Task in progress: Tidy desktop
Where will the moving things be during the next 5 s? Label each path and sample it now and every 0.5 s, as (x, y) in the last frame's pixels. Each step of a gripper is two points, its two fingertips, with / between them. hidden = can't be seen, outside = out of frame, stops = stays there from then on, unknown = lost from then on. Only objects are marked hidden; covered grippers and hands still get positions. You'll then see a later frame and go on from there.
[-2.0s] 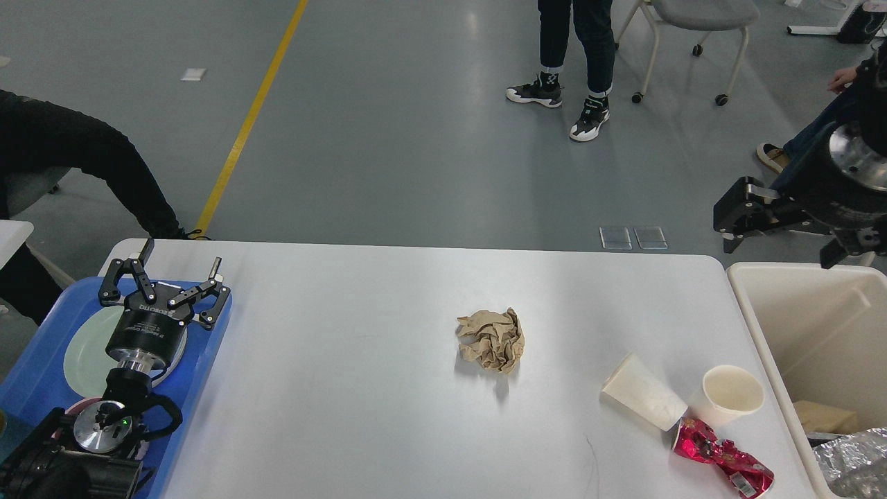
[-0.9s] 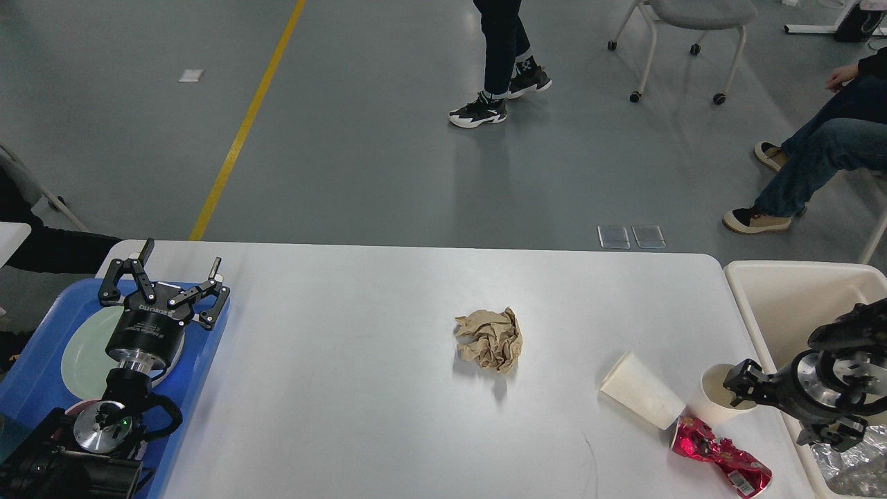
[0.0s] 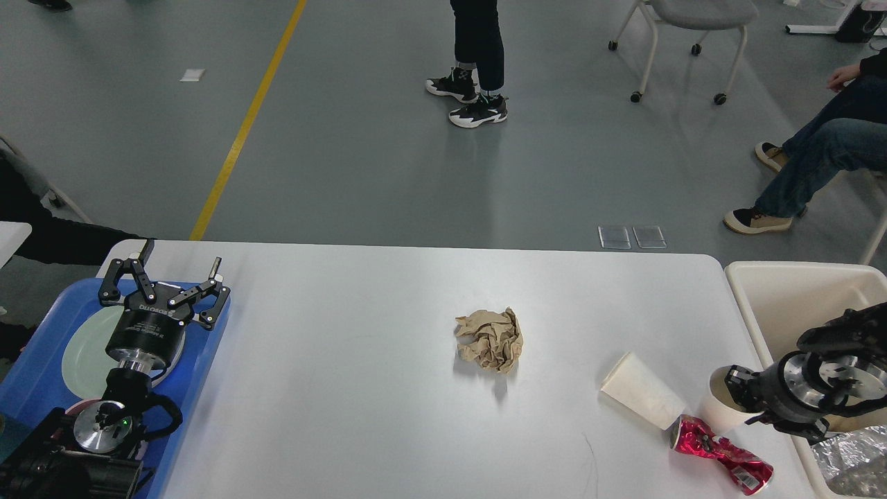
white paper cup: (728, 399) (781, 346) (821, 311) hidden (870, 427) (858, 433) (843, 427) hidden hidden hidden hidden
robot's right gripper: (744, 418)/(744, 418) (804, 362)/(804, 362) (848, 332)/(848, 332) outside outside (872, 436)/outside (868, 417)/outside (877, 378)/outside (811, 336)/outside (666, 355)/(750, 341) (649, 332)/(733, 317)

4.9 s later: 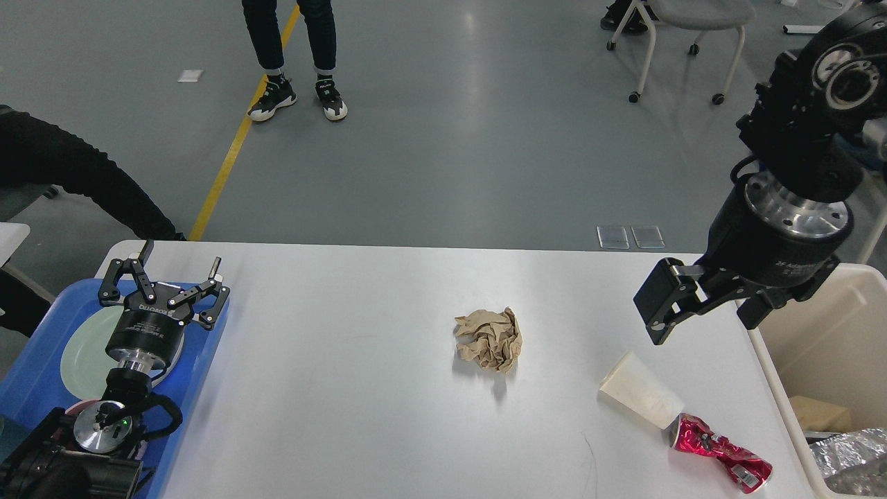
crushed red can: (722, 455) (722, 455) (722, 455) (722, 455) (722, 455) (722, 455) (726, 451) (728, 447) (778, 361) (794, 300) (806, 298)
robot's right gripper: (654, 336)/(738, 321) (698, 356)/(771, 351) (708, 407)/(761, 387) (734, 462)/(777, 428) (744, 476)/(780, 445) (719, 478)/(756, 450) (733, 459)/(733, 459) (732, 468)/(732, 468) (774, 384)/(774, 384) (788, 299)/(788, 299) (784, 316)/(784, 316)

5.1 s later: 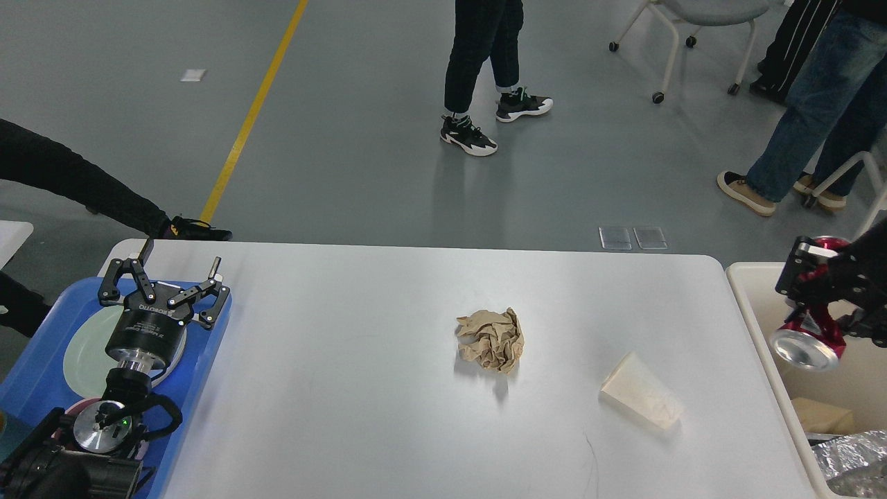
crushed red can: (815, 305) (882, 330) (880, 385) (873, 395) hidden hidden hidden hidden hidden hidden hidden
robot's right gripper: (809, 333)/(809, 333) outside outside (841, 387)/outside (841, 390)/outside (790, 327)/(860, 347) (668, 304)/(748, 307) (641, 291)/(716, 291) (643, 343)/(693, 324) (629, 396)/(673, 365) (612, 394)/(653, 367)

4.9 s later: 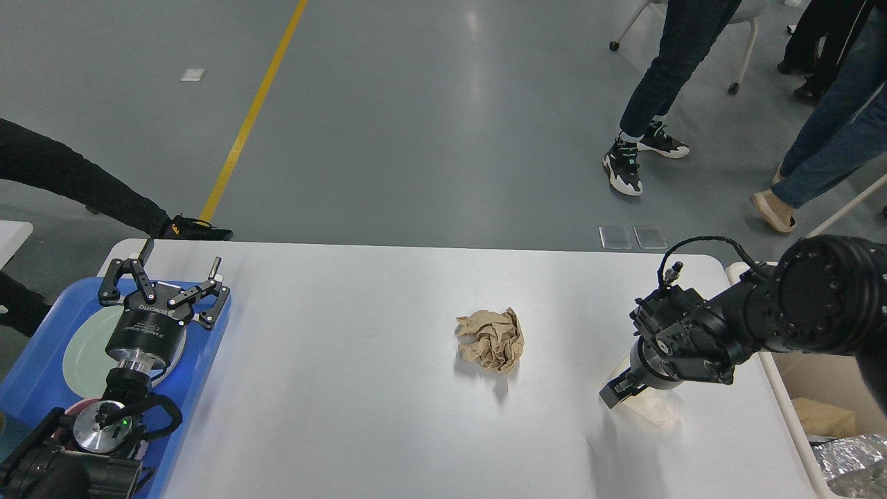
white paper cup: (642, 392) (629, 401) (634, 401) (674, 368) (760, 336) (850, 350) (881, 393) (873, 437) (867, 452) (845, 446) (825, 439)
robot's right gripper: (619, 398)/(660, 371) (604, 399)/(635, 380) (625, 390)/(625, 390) (638, 357)/(638, 357) (755, 313)/(755, 313) outside outside outside (865, 401)/outside (868, 396)/outside (810, 327)/(879, 352)

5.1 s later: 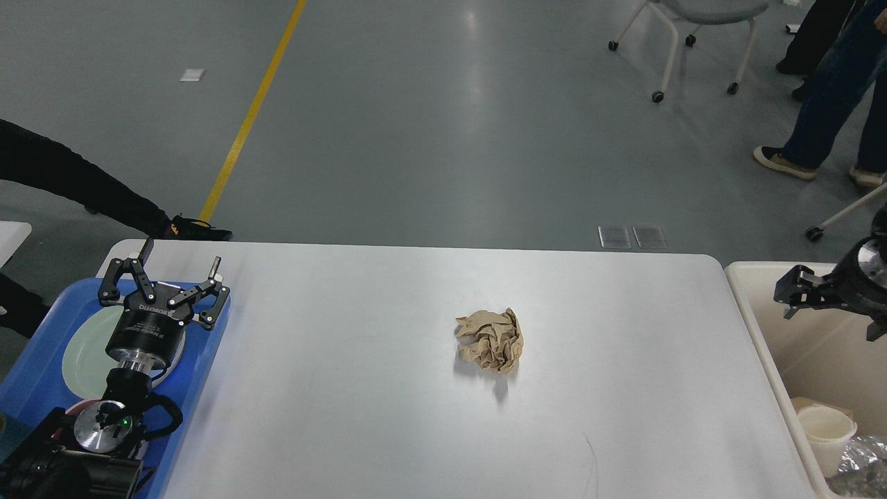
crumpled brown paper: (491, 341) (491, 341) (491, 341) (491, 341) (491, 341) (491, 341) (491, 341) (490, 342) (523, 337) (619, 316) (765, 303)
robot's right gripper: (795, 319)/(870, 339) (674, 276)/(760, 278) (611, 305)/(701, 298) (492, 287)/(559, 289) (454, 320)/(507, 323) (477, 328)/(528, 330) (474, 336)/(521, 344) (494, 354)/(494, 354) (515, 355)/(515, 355) (643, 317)/(643, 317) (748, 303)/(748, 303)

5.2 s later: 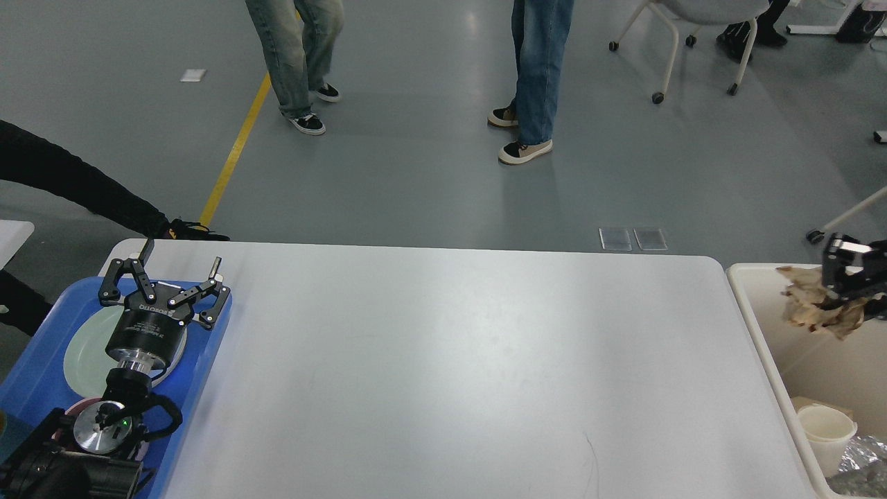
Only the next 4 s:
white paper cup: (825, 439) (825, 439) hidden hidden hidden hidden (818, 456) (818, 456) hidden
crumpled brown paper: (823, 301) (884, 350) (866, 399) (840, 429) (839, 426) (836, 427) hidden hidden hidden
robot's right gripper: (823, 308)/(823, 308) outside (866, 434)/(866, 434) (816, 437)/(869, 472) (820, 436)/(879, 475) (845, 418)/outside (841, 235)/(835, 290) (742, 180)/(689, 218) (736, 214)/(679, 243)

